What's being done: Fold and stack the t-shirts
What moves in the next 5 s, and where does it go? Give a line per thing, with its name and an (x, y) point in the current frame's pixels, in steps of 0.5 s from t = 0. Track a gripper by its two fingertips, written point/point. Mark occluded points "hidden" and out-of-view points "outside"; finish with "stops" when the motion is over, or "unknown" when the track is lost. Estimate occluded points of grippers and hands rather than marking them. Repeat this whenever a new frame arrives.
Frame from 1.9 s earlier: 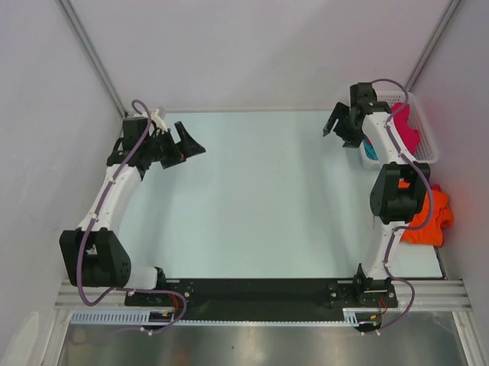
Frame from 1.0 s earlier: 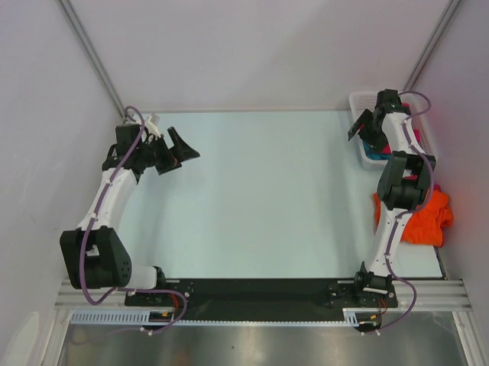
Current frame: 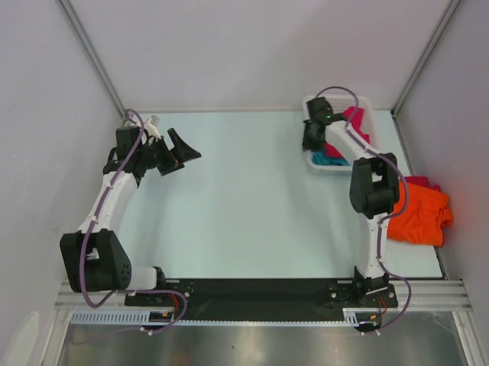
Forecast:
white plastic basket: (340, 135) (261, 164) (220, 178) (217, 181) (221, 180) stops
crimson t-shirt: (345, 136) (259, 161) (220, 172) (218, 176) (221, 176) (223, 176) (223, 176) (223, 176) (225, 172) (248, 145) (291, 179)
teal t-shirt: (336, 151) (263, 182) (227, 198) (227, 200) (231, 199) stops
robot's left gripper: (184, 164)/(199, 155) (184, 164)/(199, 155) (182, 166)/(198, 157) (180, 165)/(196, 156) (177, 162)/(194, 154) (175, 159)/(192, 150) (171, 159)/(187, 149) (172, 159)/(188, 149) (172, 159)/(188, 148) (177, 178)/(192, 166) (177, 177)/(192, 166)
robot's right gripper: (304, 152)/(307, 152) (216, 200)/(219, 199) (195, 217)/(204, 215) (189, 221)/(203, 218) (199, 219)/(214, 216) (212, 192)/(228, 190) (237, 168)/(253, 167) (238, 178)/(253, 177) (244, 183)/(244, 183) (256, 126)/(256, 126) (318, 145)/(318, 145)

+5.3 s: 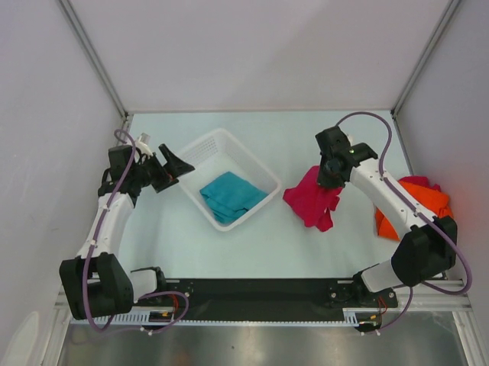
white plastic basket: (222, 179) (222, 179) (222, 179) (222, 179) (222, 179) (221, 179) (212, 180) (205, 182) (201, 183) stops
teal t-shirt: (233, 197) (233, 197) (233, 197) (233, 197) (233, 197) (227, 198) (217, 198) (212, 197) stops
robot's left gripper: (178, 179)/(192, 168) (188, 178)/(203, 169) (237, 189)/(257, 194) (228, 191)/(251, 199) (215, 198)/(237, 206) (214, 204)/(214, 204) (200, 203)/(205, 202) (188, 200)/(206, 196) (183, 189)/(207, 183) (222, 177)/(244, 174) (245, 190)/(266, 188)
robot's right gripper: (324, 185)/(324, 185) (308, 173)/(325, 178) (316, 183)/(334, 189) (318, 185)/(336, 191) (319, 187)/(337, 193) (320, 187)/(337, 193) (318, 189)/(335, 195) stops

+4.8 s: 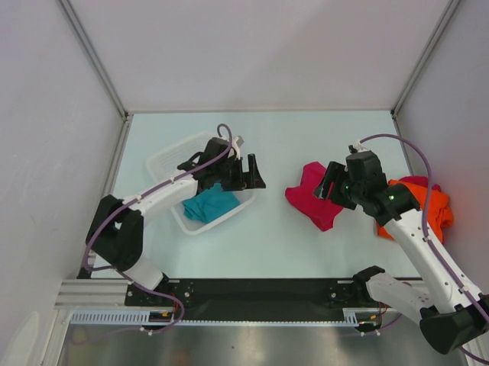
white plastic basket: (201, 183) (201, 183) (197, 182) (186, 177) (171, 180) (155, 191) (139, 203) (135, 206) (135, 206) (131, 204) (123, 204)
teal t-shirt: (209, 197) (209, 197) (204, 197) (192, 191) (177, 193) (162, 204) (148, 215) (144, 217) (143, 217) (139, 216) (130, 217)
robot's left gripper: (244, 188)/(264, 185) (249, 187)/(270, 185) (236, 192)/(256, 192) (226, 197)/(229, 197) (203, 208)/(207, 208) (184, 217)/(188, 216) (170, 207)/(195, 202) (187, 193)/(211, 187) (203, 203)/(226, 199) (195, 224)/(218, 219) (182, 234)/(205, 223)
robot's right gripper: (315, 192)/(332, 197) (317, 191)/(334, 197) (317, 191)/(334, 197) (318, 194)/(334, 200) (308, 201)/(324, 206) (307, 204)/(322, 207) (309, 208)/(324, 211) (308, 208)/(323, 211) (315, 208)/(331, 212) stops

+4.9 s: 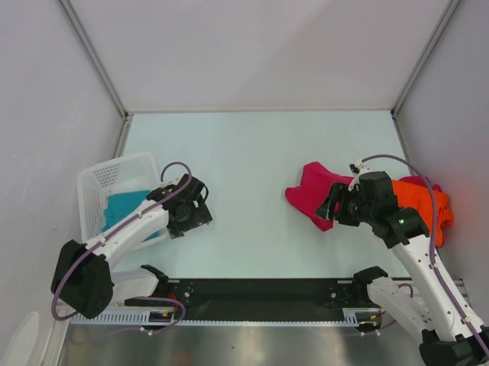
white plastic basket: (123, 204) (119, 206) (118, 206) (118, 206) (116, 206) (108, 205) stops
teal t-shirt: (131, 217) (126, 218) (126, 218) (125, 218) (124, 218) (117, 218) stops
robot's left gripper: (183, 233)/(206, 222) (171, 237)/(192, 222) (163, 241)/(183, 225) (177, 217)/(196, 202) (180, 223)/(200, 210) (160, 237)/(177, 220) (160, 217)/(178, 200) (219, 185)/(237, 178) (270, 178)/(284, 174) (282, 184)/(292, 179) (293, 196)/(300, 189)
robot's right gripper: (316, 211)/(332, 214) (314, 212)/(329, 214) (311, 210)/(325, 212) (310, 210)/(324, 213) (311, 209)/(326, 212) (311, 209)/(326, 212) (311, 209)/(326, 212) (304, 209)/(318, 213) (308, 199)/(324, 204) (299, 212)/(316, 217) (299, 216)/(316, 220)

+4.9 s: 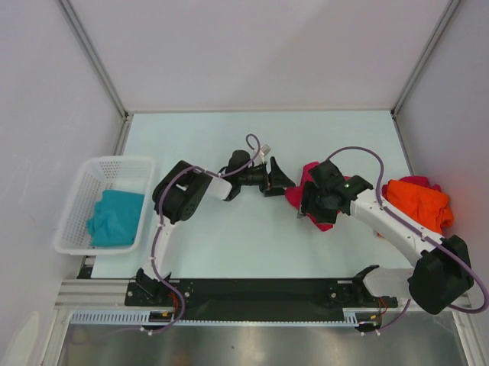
crimson t-shirt: (318, 195) (325, 198) (310, 194) (294, 204) (289, 205) (276, 201) (251, 187) (235, 184) (266, 216) (277, 226) (278, 226)
robot's left gripper: (288, 193)/(296, 185) (307, 206)/(307, 206) (305, 182)/(305, 182) (297, 191)/(297, 191) (287, 192)/(287, 192) (283, 195)/(283, 195) (250, 166)/(250, 166) (238, 155)/(242, 155) (237, 198)/(251, 193) (237, 219)/(251, 215) (227, 219)/(242, 215)
robot's right gripper: (299, 216)/(317, 220) (302, 213)/(319, 219) (298, 216)/(316, 222) (294, 219)/(311, 224) (289, 221)/(306, 225) (289, 221)/(289, 221) (273, 192)/(273, 192) (279, 184)/(279, 184) (293, 200)/(293, 200) stops

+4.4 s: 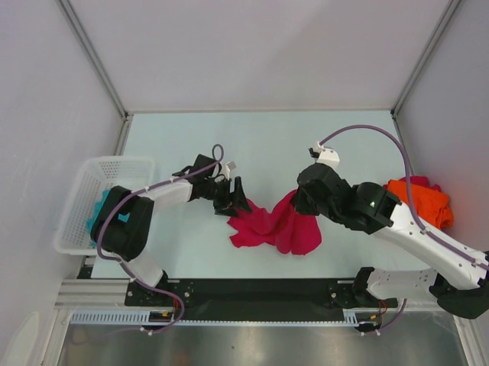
crimson t-shirt: (277, 226) (277, 226) (278, 226) (279, 226) (279, 226) (279, 226) (278, 223) (271, 207) (265, 205) (268, 189) (272, 174)
robot's left gripper: (239, 215)/(252, 211) (229, 213)/(244, 209) (234, 230)/(248, 226) (234, 225)/(249, 222) (234, 227)/(249, 223) (243, 229)/(243, 229) (244, 221)/(244, 221) (228, 168)/(228, 168) (194, 166)/(194, 166) (211, 156)/(211, 156) (212, 127)/(219, 123)
robot's right gripper: (294, 199)/(294, 199) (294, 200)/(294, 200) (294, 200)/(294, 200) (294, 200)/(294, 200) (294, 200)/(294, 200) (292, 200)/(292, 200) (292, 199)/(292, 199) (299, 199)/(299, 199) (304, 199)/(304, 199) (310, 187)/(310, 187) (314, 162)/(328, 166)

